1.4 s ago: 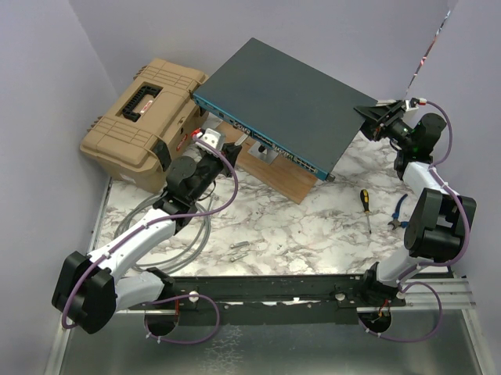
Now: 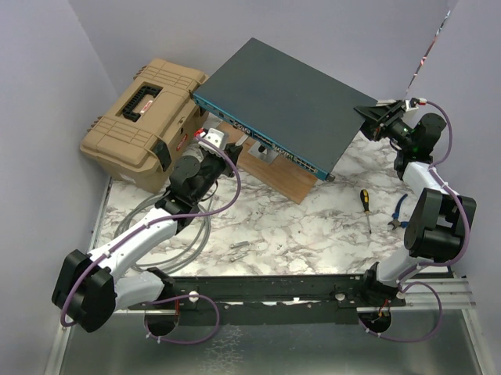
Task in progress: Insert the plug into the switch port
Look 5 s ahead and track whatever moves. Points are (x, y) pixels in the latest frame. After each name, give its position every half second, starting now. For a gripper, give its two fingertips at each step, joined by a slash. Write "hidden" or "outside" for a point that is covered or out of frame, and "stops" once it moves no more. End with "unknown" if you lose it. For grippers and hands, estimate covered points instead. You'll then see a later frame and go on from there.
robot's left gripper: (238, 143)/(240, 144) (238, 142)/(240, 143) (238, 142)/(241, 144) (239, 141)/(241, 143) (242, 138)/(245, 139) (247, 133)/(249, 134) (235, 133)/(244, 136) (235, 144)/(236, 145) (244, 142)/(244, 142) (246, 138)/(246, 138) (248, 136)/(248, 136)

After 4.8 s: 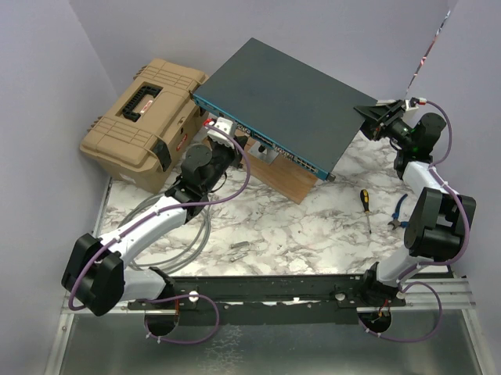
robot's left gripper: (247, 137)/(247, 137) (248, 135)/(248, 135) (250, 134)/(250, 134) (250, 131)/(250, 131) (248, 136)/(248, 136) (233, 146)/(241, 148) (213, 166)/(236, 173) (216, 192)/(240, 197) (235, 224)/(253, 232) (237, 236)/(248, 242) (243, 239)/(245, 241)
robot's right gripper: (355, 108)/(353, 117) (355, 108)/(353, 117) (355, 108)/(353, 117) (356, 109)/(353, 118) (355, 109)/(352, 118) (356, 107)/(354, 120) (373, 101)/(373, 118) (387, 90)/(399, 105) (385, 98)/(398, 112) stops

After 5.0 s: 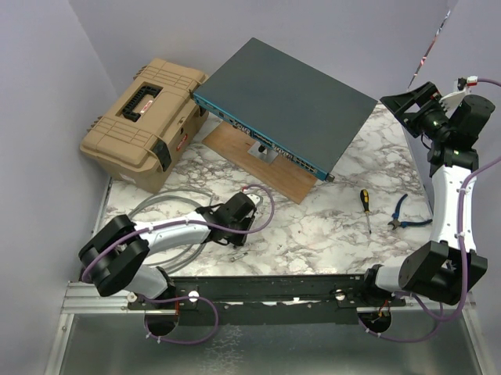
small silver plug module: (240, 245) (245, 229) (248, 223) (249, 223) hidden hidden hidden (235, 184) hidden hidden hidden
robot's left gripper: (242, 239)/(245, 241) (249, 221)/(250, 222) (247, 214)/(251, 215) (231, 213)/(242, 213) (242, 219)/(254, 224) (244, 224)/(250, 227) (245, 219)/(246, 220) (233, 191)/(234, 192) (244, 187)/(245, 188) (250, 188)/(251, 189) (253, 194)/(254, 195)
robot's right gripper: (384, 99)/(397, 114) (383, 98)/(395, 114) (383, 97)/(394, 113) (381, 97)/(392, 112) (381, 99)/(391, 114) (381, 99)/(391, 114) (375, 99)/(386, 113) (369, 111)/(386, 117) (335, 150)/(352, 132) (294, 183)/(301, 155) (265, 201)/(265, 174)

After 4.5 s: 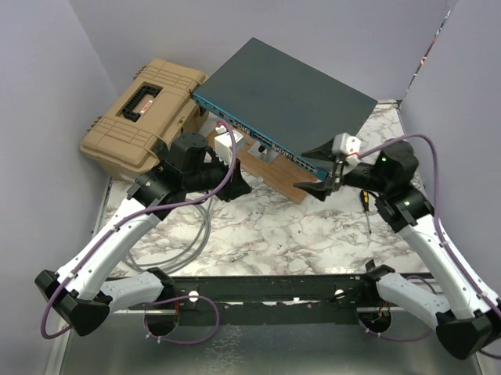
small silver plug module: hidden hidden hidden (258, 192) (259, 193) (260, 194) (258, 194) hidden hidden (252, 201) (250, 201)
robot's left gripper: (250, 188)/(251, 189) (253, 194)/(254, 195) (253, 196)/(254, 197) (253, 197)/(254, 198) (255, 196)/(256, 197) (256, 197)/(256, 198) (249, 192)/(257, 199) (229, 179)/(242, 200) (234, 184)/(242, 211) (244, 183)/(249, 208) (250, 191)/(253, 205)
robot's right gripper: (294, 182)/(302, 154) (265, 201)/(265, 174) (264, 200)/(261, 180) (267, 195)/(264, 182) (266, 195)/(263, 185) (264, 193)/(263, 188) (265, 189)/(265, 188) (267, 194)/(266, 193) (264, 197)/(264, 196) (264, 201)/(264, 200) (263, 202)/(263, 201)

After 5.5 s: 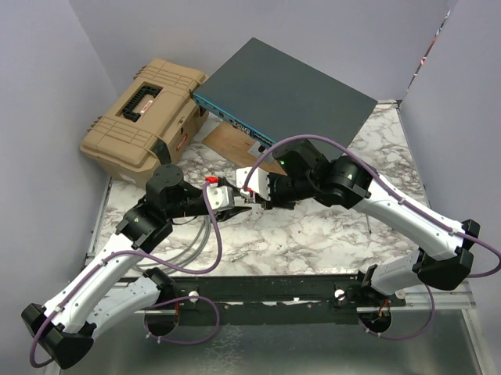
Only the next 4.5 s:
small silver plug module: (250, 201) (250, 201) (246, 193) (234, 177) (226, 162) (221, 148) (218, 135) (224, 135) (226, 134) (231, 130)
robot's left gripper: (251, 196)/(253, 207) (251, 200)/(252, 204) (244, 195)/(245, 198) (229, 180)/(231, 182) (217, 168)/(219, 169) (220, 152)/(222, 153) (215, 140)/(218, 140) (219, 139)/(222, 140) (222, 137)/(224, 139) (225, 133)/(228, 134)
robot's right gripper: (262, 202)/(262, 201) (263, 202)/(262, 201) (263, 205)/(264, 186) (266, 171)/(282, 142) (303, 118)/(334, 102) (363, 95)/(393, 101) (375, 100)/(387, 117) (364, 106)/(364, 121) (360, 108)/(357, 120) (359, 110)/(356, 118)

